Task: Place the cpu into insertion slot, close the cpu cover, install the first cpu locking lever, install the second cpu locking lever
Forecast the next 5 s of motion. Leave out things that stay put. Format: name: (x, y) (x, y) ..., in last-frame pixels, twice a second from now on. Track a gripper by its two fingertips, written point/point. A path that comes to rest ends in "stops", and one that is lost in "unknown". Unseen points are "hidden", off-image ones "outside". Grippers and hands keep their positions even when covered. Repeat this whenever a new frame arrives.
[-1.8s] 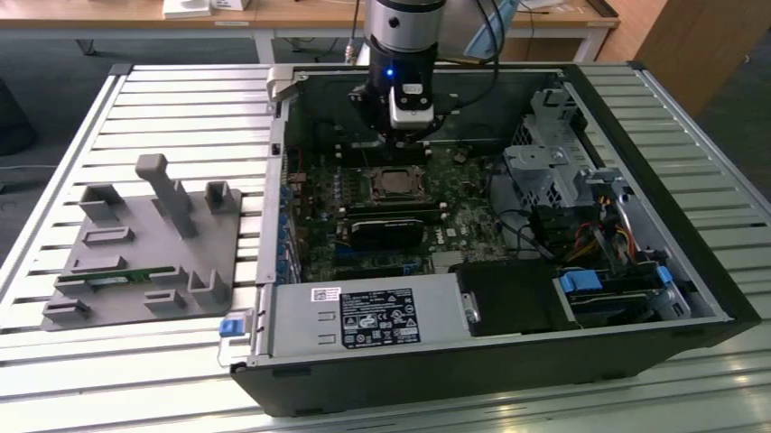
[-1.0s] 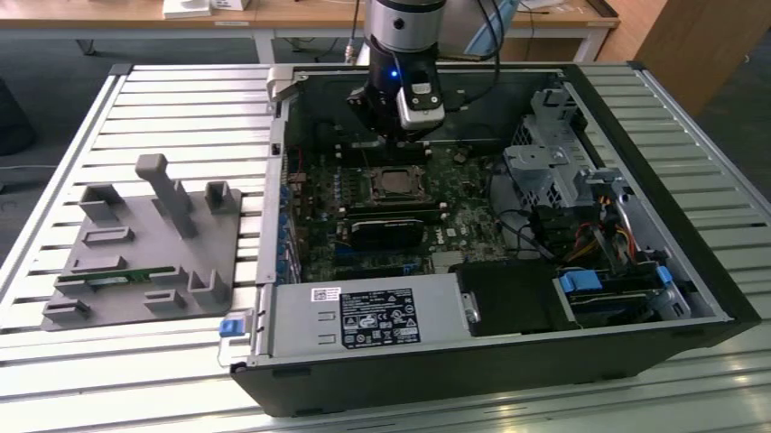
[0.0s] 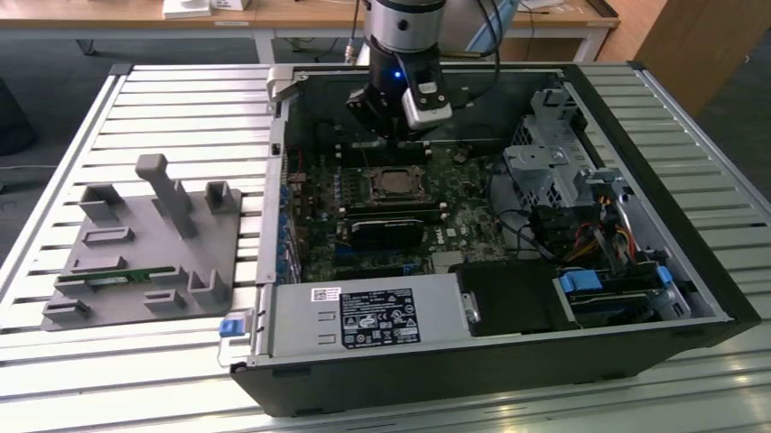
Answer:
gripper: (390, 165)/(390, 165) (390, 165)/(390, 165) (391, 165)/(391, 165) (384, 166)/(383, 166) (374, 166)/(373, 166) (364, 166)/(364, 166) (359, 166)/(359, 166) (358, 166)/(358, 166) (355, 165)/(354, 165) stops

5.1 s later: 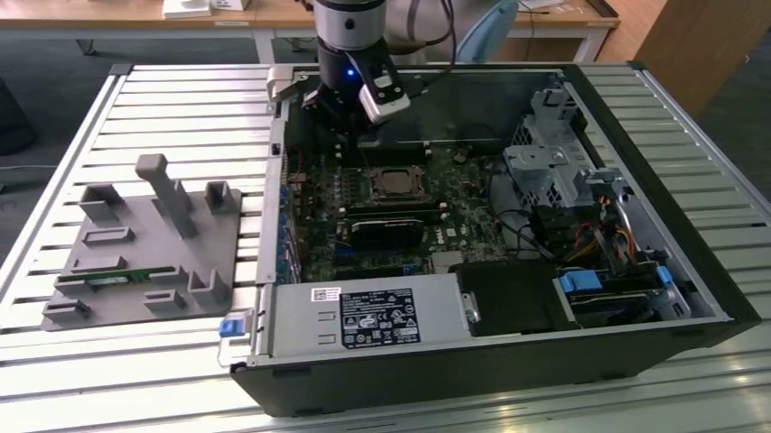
metal cpu locking lever: (366, 154) (366, 154) (366, 154) (366, 154) (369, 152) (379, 155) (389, 159) stops
gripper: (352, 160)/(352, 160) (352, 157)/(351, 157) (352, 154)/(351, 154) (354, 154)/(354, 154) (362, 154)/(362, 154) (374, 153)/(374, 153) (379, 153)/(379, 153) (379, 150)/(379, 150) (382, 152)/(382, 152) (384, 155)/(384, 155) (385, 158)/(385, 158)

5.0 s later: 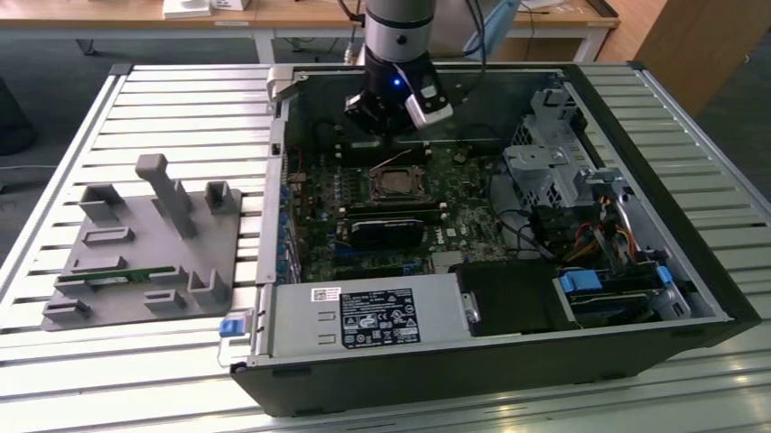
gripper: (385, 158)/(385, 158) (388, 159)/(388, 159) (390, 160)/(390, 160) (392, 161)/(392, 161) (394, 161)/(394, 161) (397, 161)/(397, 161) (400, 162)/(399, 162) (400, 165)/(400, 165) (401, 167)/(400, 167) stops

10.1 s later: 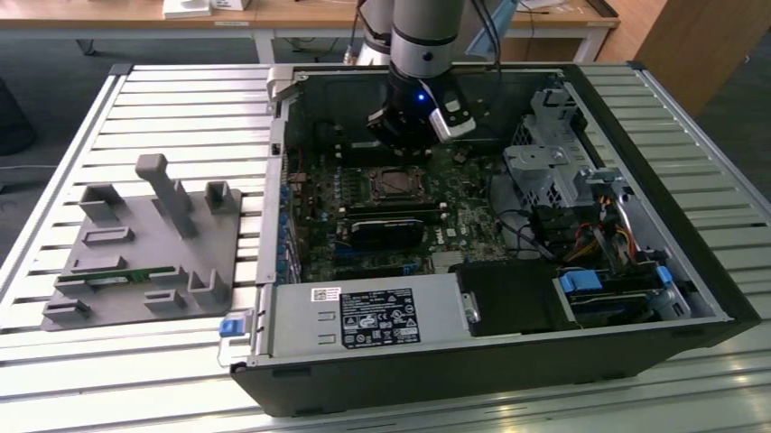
gripper: (404, 172)/(404, 172) (405, 176)/(404, 176) (405, 177)/(405, 177) (406, 170)/(406, 170) (407, 163)/(407, 163) (408, 163)/(407, 163) (409, 167)/(408, 167) (410, 172)/(410, 172) (411, 179)/(411, 179) (412, 184)/(411, 184) (411, 188)/(410, 188)

